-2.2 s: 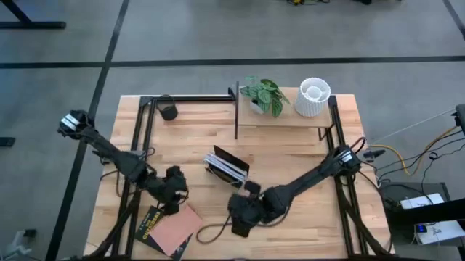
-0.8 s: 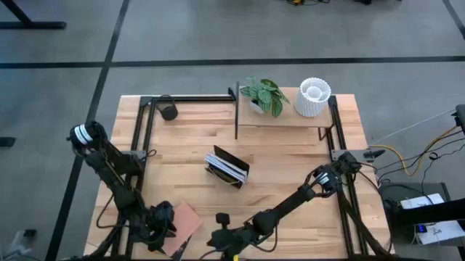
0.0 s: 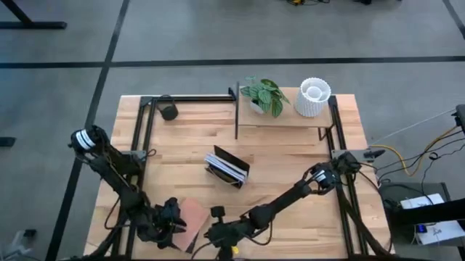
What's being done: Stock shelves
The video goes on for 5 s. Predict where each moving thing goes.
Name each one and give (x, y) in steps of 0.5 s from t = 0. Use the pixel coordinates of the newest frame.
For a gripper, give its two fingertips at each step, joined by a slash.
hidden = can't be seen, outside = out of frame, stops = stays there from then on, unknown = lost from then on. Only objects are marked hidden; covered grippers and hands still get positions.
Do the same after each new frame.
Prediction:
left gripper: (185, 231)/(187, 225) (185, 233)/(187, 227) (186, 238)/(188, 232) (186, 238)/(188, 232) (187, 238)/(189, 232) (187, 238)/(189, 232) (181, 235)/(183, 229) (176, 233)/(177, 227) (170, 228)/(173, 222) (174, 227)/(177, 223) (175, 223)/(177, 218)
right gripper: (204, 239)/(203, 233) (204, 233)/(205, 216) (205, 232)/(206, 215) (202, 224)/(205, 207) (203, 220)/(205, 207) (203, 219)/(205, 207) stops

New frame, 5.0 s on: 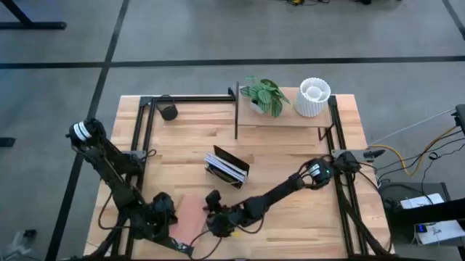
pink notebook: (187, 219) (188, 215) (197, 208) (208, 202) (220, 200) (222, 201) (223, 201) (223, 200) (223, 199) stops
left gripper: (175, 223)/(177, 218) (176, 220)/(178, 216) (174, 212)/(176, 207) (176, 205)/(177, 200) (186, 199)/(187, 194) (196, 196)/(198, 190) (200, 199)/(202, 192) stops
right gripper: (203, 216)/(203, 209) (204, 214)/(205, 208) (208, 210)/(209, 205) (215, 207)/(216, 203) (226, 209)/(227, 205) (232, 215)/(234, 211) (232, 216)/(235, 212) (232, 216)/(235, 212) (233, 214)/(235, 211) (233, 213)/(236, 210) (234, 210)/(237, 207)

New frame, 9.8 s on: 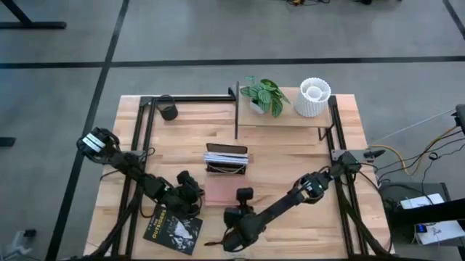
pink notebook: (225, 191) (224, 192) (223, 193) (219, 196) (220, 195) (222, 192) (225, 193) (225, 193) (222, 194) (219, 197) (216, 200)
left gripper: (203, 198)/(205, 191) (202, 200)/(203, 194) (201, 202)/(202, 196) (199, 209)/(199, 204) (197, 211)/(198, 203) (200, 207)/(201, 197) (205, 206)/(206, 196) (207, 206)/(208, 198) (201, 204)/(202, 196) (202, 198)/(202, 191) (204, 191)/(204, 186)

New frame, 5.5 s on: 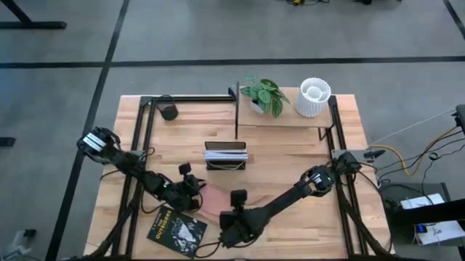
pink notebook: (214, 204) (213, 203) (213, 203) (213, 202) (213, 201) (210, 199) (216, 188) (221, 178) (225, 164) (225, 157) (227, 161)
left gripper: (206, 184)/(206, 181) (206, 184)/(206, 180) (206, 184)/(206, 180) (206, 183)/(206, 180) (206, 184)/(205, 180) (195, 186)/(194, 181) (194, 186)/(194, 180) (194, 185)/(193, 179) (195, 185)/(195, 180) stops
right gripper: (224, 215)/(227, 211) (223, 216)/(226, 212) (222, 216)/(225, 213) (221, 215)/(224, 211) (221, 211)/(223, 207) (219, 207)/(220, 204) (221, 194)/(221, 191) (223, 182)/(223, 178) (225, 168)/(225, 164) (225, 161)/(225, 157) (227, 165)/(227, 161)

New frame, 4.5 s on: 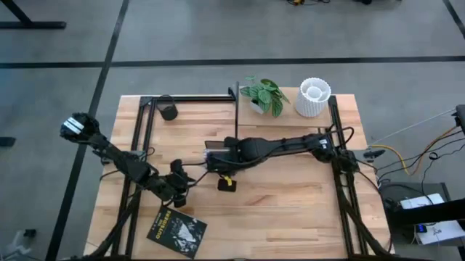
black paperback book: (177, 232) (177, 232) (177, 232) (177, 232) (177, 232) (177, 232) (177, 232) (177, 232) (185, 233) (203, 220) (211, 210)
left gripper: (196, 185)/(196, 181) (198, 186)/(197, 181) (198, 187)/(198, 182) (199, 189)/(199, 184) (200, 190)/(201, 186) (189, 205)/(191, 201) (168, 216)/(175, 209) (158, 227)/(167, 216) (168, 232)/(176, 220) (187, 219)/(195, 208) (196, 210)/(203, 199)
right gripper: (225, 161)/(225, 157) (227, 165)/(227, 161) (227, 162)/(227, 157) (227, 160)/(228, 154) (227, 158)/(229, 150) (229, 158)/(231, 147) (231, 169)/(232, 157) (231, 190)/(230, 179) (227, 212)/(225, 205) (228, 235)/(226, 230) (237, 245)/(235, 238)

